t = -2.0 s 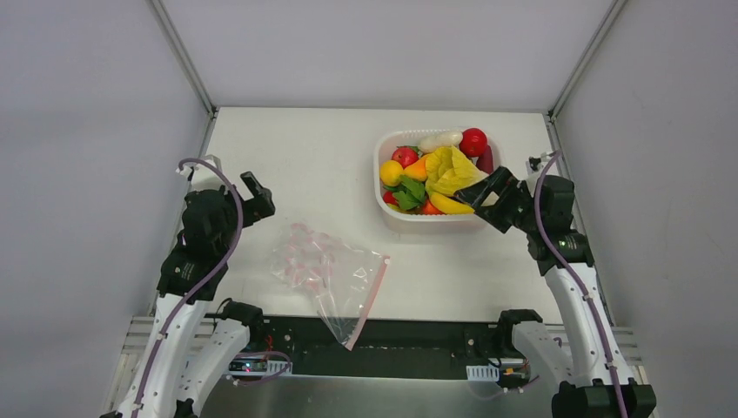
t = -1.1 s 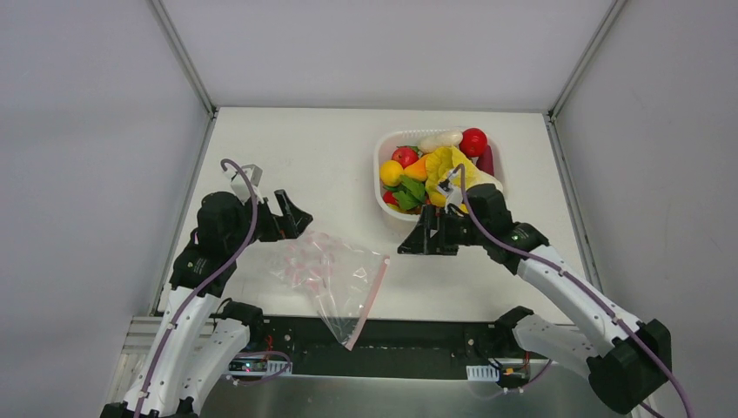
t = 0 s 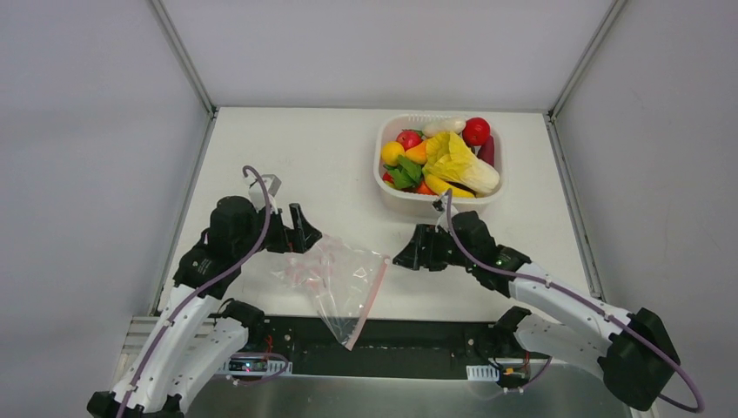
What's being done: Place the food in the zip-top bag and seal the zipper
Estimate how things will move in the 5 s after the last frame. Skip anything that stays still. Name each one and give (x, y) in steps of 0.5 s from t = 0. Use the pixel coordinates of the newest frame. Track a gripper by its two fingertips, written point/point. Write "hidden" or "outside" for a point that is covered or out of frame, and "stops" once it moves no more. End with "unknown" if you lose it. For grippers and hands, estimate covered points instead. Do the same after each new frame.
clear zip-top bag with pink zipper: (332, 278) (332, 278) (332, 278) (332, 278) (330, 278) (327, 277) (325, 276) (321, 274) stops
robot's left gripper: (295, 230)/(322, 232) (332, 247)/(357, 269) (355, 280)/(376, 307) (356, 290)/(377, 312) (351, 294)/(368, 312) (358, 301)/(365, 309) (363, 306)/(363, 306) (350, 294)/(368, 313) (335, 298)/(353, 318) (343, 308)/(350, 315) (348, 314)/(348, 315)
robot's right gripper: (394, 260)/(410, 260) (411, 261)/(421, 267) (434, 248)/(447, 258) (441, 244)/(460, 260) (443, 243)/(462, 261) (444, 243)/(463, 261) (444, 244)/(463, 262) (437, 245)/(458, 262) (433, 248)/(454, 264) stops

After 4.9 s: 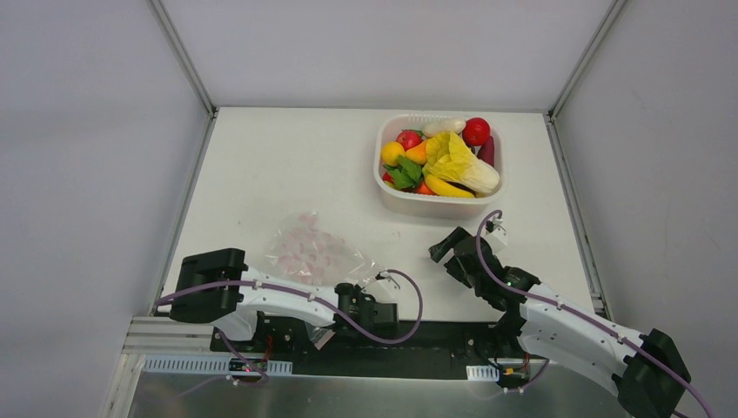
clear zip-top bag with pink zipper: (317, 272) (323, 262) (330, 248) (333, 248) (334, 247) (334, 247) (334, 247) (337, 247) stops
robot's left gripper: (348, 314)/(348, 315) (356, 299)/(356, 299) (360, 277)/(361, 277) (368, 275)/(368, 275) (368, 275)/(368, 275) (365, 274)/(366, 274) (365, 274)/(365, 274) (365, 273)/(365, 274) (365, 272)/(366, 273) (362, 264)/(374, 270) (355, 257)/(367, 263)
robot's right gripper: (432, 248)/(453, 265) (422, 250)/(439, 262) (391, 246)/(400, 250) (377, 251)/(384, 254) (375, 248)/(381, 252) (378, 245)/(385, 248) (375, 249)/(382, 252) (374, 254)/(380, 256) stops

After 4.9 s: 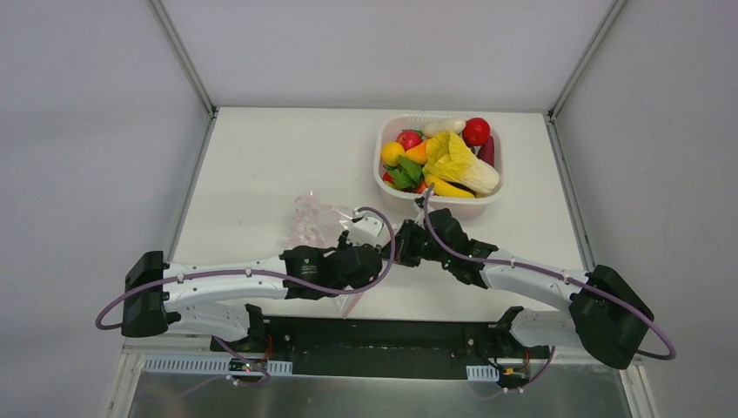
clear zip-top bag with pink zipper: (340, 247) (341, 245) (341, 240) (326, 233) (314, 242) (310, 242) (310, 241) (305, 240) (303, 247) (301, 246) (298, 244)
robot's left gripper: (358, 259)/(370, 265) (359, 257)/(369, 263) (351, 259)/(351, 259) (337, 241)/(337, 241) (322, 246)/(323, 246) (329, 247)/(329, 247) (323, 247)/(323, 247) (311, 242)/(311, 241) (318, 246)/(319, 245) stops
robot's right gripper: (375, 255)/(375, 255) (373, 250)/(373, 250) (375, 251)/(375, 251) (374, 248)/(374, 248) (362, 239)/(362, 239) (352, 246)/(363, 249) (355, 250)/(355, 250) (345, 245)/(345, 245) (351, 251)/(351, 251) (346, 246)/(357, 243) (343, 241)/(350, 240)

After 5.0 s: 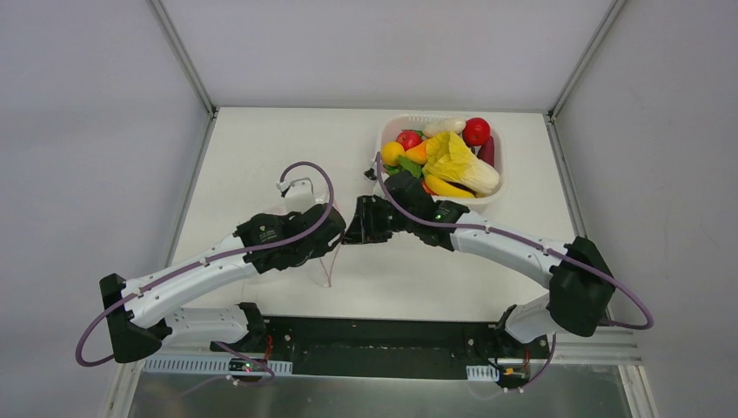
yellow napa cabbage: (460, 163) (460, 163) (460, 163) (460, 163) (460, 163) (460, 163) (460, 163) (459, 164) (459, 163) (458, 162) (457, 143)
robot's left gripper: (321, 240)/(321, 240) (321, 241)/(322, 241) (302, 222)/(302, 222) (307, 234)/(308, 234) (314, 237)/(314, 237) (315, 237)/(315, 237) (316, 238)/(316, 238) (318, 238)/(318, 238) stops
robot's right gripper: (342, 240)/(350, 240) (337, 233)/(344, 234) (351, 239)/(351, 239) (352, 243)/(352, 243) (344, 242)/(358, 238) (352, 223)/(372, 217) (438, 149)/(469, 149) (447, 175)/(476, 158) (444, 174)/(467, 151) (440, 165)/(461, 144) (450, 148)/(450, 148)

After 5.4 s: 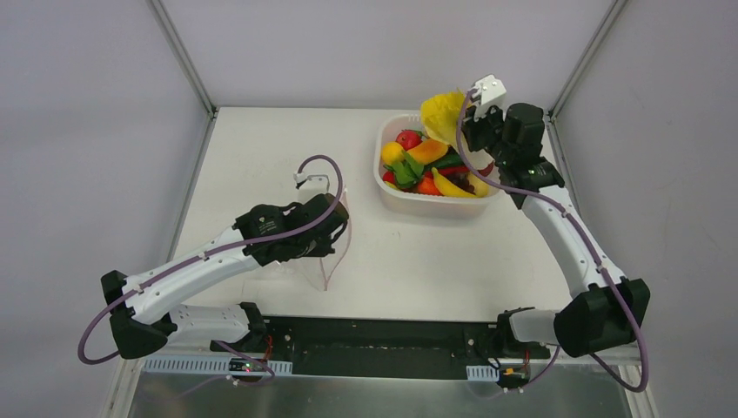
clear zip-top bag with pink zipper: (301, 244) (312, 242) (320, 240) (327, 239) (333, 236) (333, 232) (333, 228) (329, 228) stops
yellow napa cabbage: (457, 127) (427, 146) (401, 168) (387, 183) (383, 191) (370, 209) (357, 227) (349, 244) (350, 251) (351, 252) (346, 255)
robot's left gripper: (326, 242)/(327, 242) (337, 241)/(337, 241) (353, 237)/(353, 237) (353, 233)/(353, 233) (350, 231)/(351, 231) (340, 219)/(340, 219) stops
robot's right gripper: (461, 120)/(462, 120) (452, 119)/(452, 119) (408, 167)/(408, 167) (395, 181)/(395, 181) (388, 193)/(388, 193) (374, 206)/(374, 199) (368, 232)/(368, 203) (370, 214)/(382, 194) (379, 228)/(390, 227) (369, 237)/(380, 236) (363, 236)/(374, 235)

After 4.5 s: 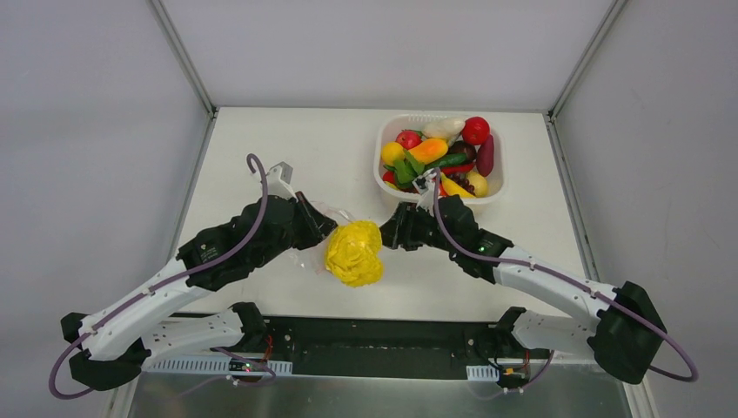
clear zip-top bag with pink zipper: (329, 239) (329, 233) (327, 229) (334, 228) (338, 231) (341, 233) (340, 236) (337, 241) (335, 239) (326, 216) (307, 224)
yellow napa cabbage: (352, 252) (346, 255) (341, 258) (338, 255) (347, 254) (353, 253) (353, 250) (354, 246) (350, 240) (326, 229) (302, 237)
robot's left gripper: (336, 221)/(336, 221) (336, 220)/(336, 220) (352, 223)/(352, 223) (349, 221)/(349, 221) (352, 224)/(353, 224) (344, 224)/(344, 224) (343, 225)/(344, 224) (345, 226)/(345, 226) (333, 224)/(333, 224) (296, 216)/(296, 216) (272, 209)/(272, 209)
robot's right gripper: (370, 235)/(381, 235) (364, 236)/(374, 234) (355, 245)/(367, 244) (356, 240)/(367, 237) (360, 235)/(365, 234) (365, 231)/(368, 230) (367, 221)/(372, 220) (376, 238)/(381, 238) (374, 225)/(374, 225) (343, 184)/(343, 184) (335, 191)/(335, 191)

